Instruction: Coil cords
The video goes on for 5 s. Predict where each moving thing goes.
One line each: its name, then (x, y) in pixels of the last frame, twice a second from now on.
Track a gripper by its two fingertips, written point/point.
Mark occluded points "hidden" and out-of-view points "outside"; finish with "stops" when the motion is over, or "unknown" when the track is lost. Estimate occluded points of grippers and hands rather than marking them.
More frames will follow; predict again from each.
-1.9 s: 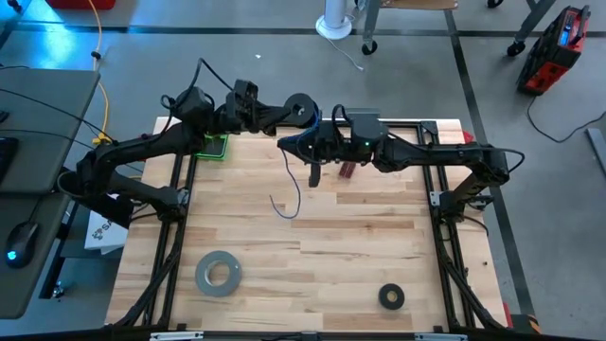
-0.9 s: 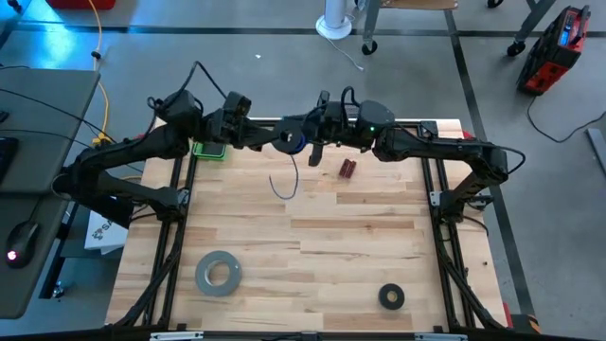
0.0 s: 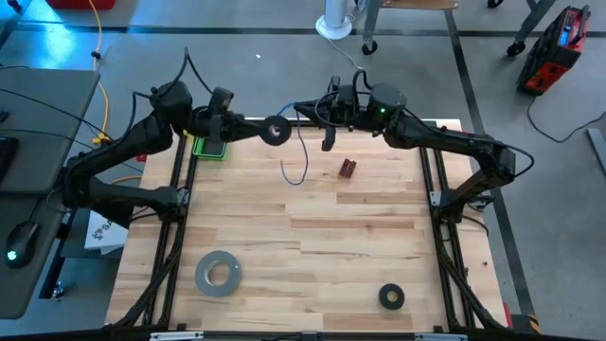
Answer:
black wire spool: (276, 130) (271, 107) (267, 97) (269, 102) (271, 107) (272, 109) (273, 106) (274, 103) (274, 101) (273, 99) (271, 97)
blue cord: (303, 147) (305, 138) (291, 128) (293, 134) stops
robot's left gripper: (265, 131)/(265, 131) (260, 110)/(260, 110) (257, 102)/(257, 102) (259, 115)/(259, 115) (261, 114)/(261, 114) (261, 115)/(261, 115) (261, 108)/(261, 108) (263, 105)/(263, 105) stops
robot's right gripper: (295, 104)/(295, 104) (297, 111)/(297, 111) (297, 109)/(297, 109) (300, 110)/(302, 102) (293, 116)/(294, 108) (291, 115)/(292, 108) (291, 117)/(291, 117) (291, 118)/(291, 118) (290, 121)/(290, 121) (289, 120)/(290, 115) (289, 116)/(290, 107)

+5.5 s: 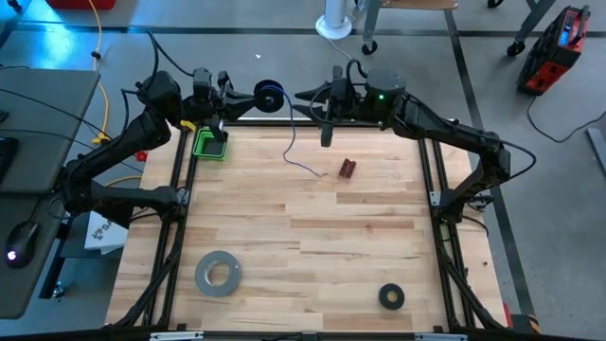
robot's right gripper: (293, 105)/(296, 96) (287, 108)/(288, 100) (284, 112)/(285, 105) (282, 112)/(282, 106) (279, 107)/(279, 107) (282, 99)/(282, 99) (283, 96)/(283, 96) (282, 99)/(282, 99) (282, 100)/(282, 100) (281, 102)/(282, 100) (300, 88)/(302, 76)

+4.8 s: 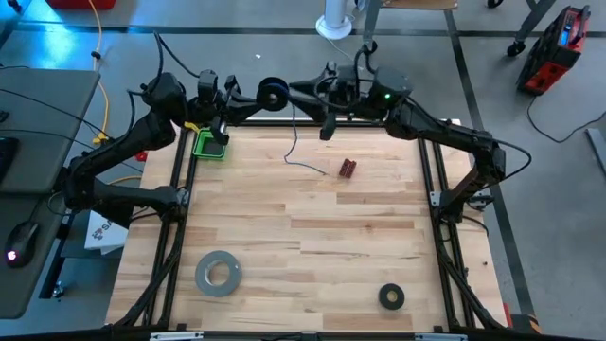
black wire spool: (273, 94) (246, 79) (239, 76) (237, 74) (242, 75) (248, 76) (256, 81) (264, 90) (255, 84) (243, 81) (243, 81)
blue cord: (295, 134) (276, 121) (272, 121) (270, 122) (269, 125) (268, 127) (266, 139) (280, 143) (280, 136) (271, 125) (272, 137)
robot's left gripper: (262, 104)/(262, 104) (236, 90)/(236, 90) (227, 85)/(227, 85) (227, 85)/(227, 85) (231, 86)/(231, 86) (235, 84)/(235, 84) (244, 87)/(244, 87) (251, 96)/(251, 96) (242, 91)/(242, 91) (231, 87)/(231, 87) (231, 89)/(231, 89)
robot's right gripper: (288, 96)/(289, 85) (299, 107)/(298, 96) (273, 131)/(269, 120) (271, 124)/(269, 114) (269, 123)/(268, 114) (265, 129)/(265, 128) (258, 137)/(258, 136) (258, 133)/(258, 126) (259, 128)/(259, 120) (264, 126)/(262, 116) (268, 142)/(265, 132)

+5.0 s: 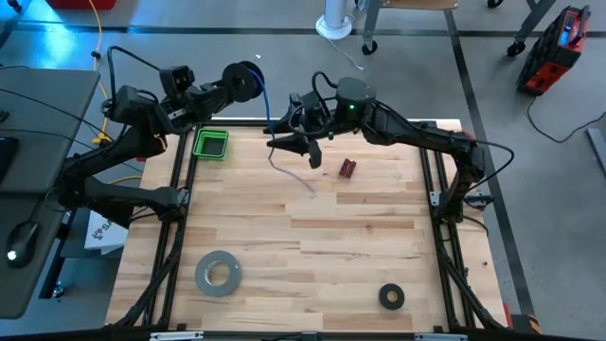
black wire spool: (243, 81) (243, 82) (242, 82) (242, 81) (242, 80) (242, 79) (242, 79) (249, 79) (264, 83) (273, 97) (273, 109)
blue cord: (272, 137) (271, 138) (271, 136) (272, 132) (270, 132) (271, 132) (272, 132) (269, 133) (263, 133) (264, 128) (278, 121)
robot's left gripper: (231, 89)/(231, 89) (231, 91)/(231, 91) (230, 89)/(230, 89) (230, 88)/(230, 88) (230, 88)/(230, 88) (230, 88)/(230, 88) (230, 87)/(230, 87) (234, 85)/(234, 85) (252, 88)/(252, 88) (259, 102)/(259, 102) (260, 117)/(260, 117)
robot's right gripper: (268, 142)/(265, 132) (272, 142)/(269, 131) (271, 144)/(269, 133) (271, 141)/(269, 134) (271, 141)/(269, 134) (272, 141)/(271, 134) (272, 141)/(271, 135) (269, 140)/(269, 139) (262, 133)/(262, 133) (261, 122)/(261, 122) (254, 122)/(254, 122)

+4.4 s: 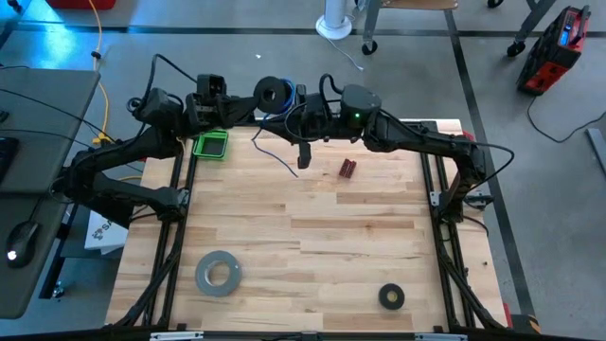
black wire spool: (273, 95) (273, 107) (274, 118) (270, 119) (266, 121) (262, 115) (258, 100) (254, 95) (255, 99) (258, 105) (260, 106)
blue cord: (261, 129) (275, 122) (289, 116) (284, 114) (279, 113) (284, 109) (305, 103) (294, 100) (296, 116) (298, 127) (296, 128)
robot's left gripper: (259, 100)/(259, 100) (260, 112)/(260, 112) (259, 123)/(259, 123) (262, 130)/(262, 130) (256, 131)/(256, 131) (251, 124)/(251, 124) (246, 105)/(246, 105) (242, 95)/(242, 95) (243, 105)/(243, 105) (246, 115)/(246, 115) (249, 115)/(249, 115)
robot's right gripper: (261, 123)/(261, 123) (254, 123)/(254, 123) (262, 105)/(262, 105) (268, 93)/(268, 93) (274, 85)/(274, 85) (278, 81)/(278, 81) (287, 81)/(287, 81) (286, 88)/(286, 88) (277, 111)/(277, 109) (278, 115)/(280, 104) (279, 111)/(281, 101)

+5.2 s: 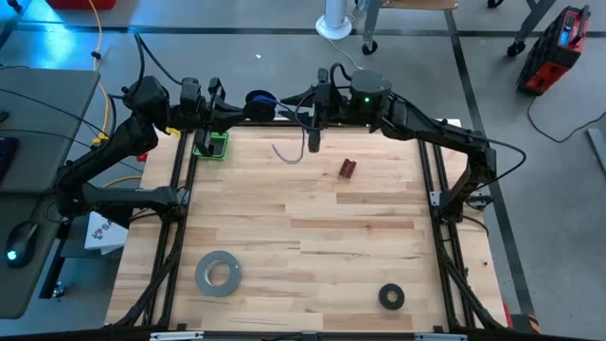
black wire spool: (260, 106) (260, 104) (260, 100) (256, 96) (249, 93) (243, 89) (242, 87) (242, 86) (242, 85) (251, 87) (260, 88)
blue cord: (297, 129) (294, 132) (294, 131) (291, 126) (286, 119) (281, 111) (281, 109) (281, 109) (282, 108) (276, 117) (269, 125)
robot's left gripper: (248, 113)/(248, 113) (249, 111)/(249, 111) (248, 106)/(248, 106) (245, 101)/(245, 101) (239, 99)/(239, 99) (230, 95)/(230, 95) (230, 93)/(230, 93) (230, 93)/(230, 93) (231, 93)/(231, 93) (230, 92)/(230, 92) (244, 79)/(244, 79)
robot's right gripper: (279, 112)/(281, 103) (277, 109)/(277, 109) (276, 115)/(276, 115) (274, 115)/(276, 107) (279, 115)/(282, 103) (283, 112)/(286, 101) (282, 111)/(285, 101) (281, 112)/(284, 104) (282, 113)/(284, 108) (283, 111)/(284, 109) (266, 123)/(266, 123)

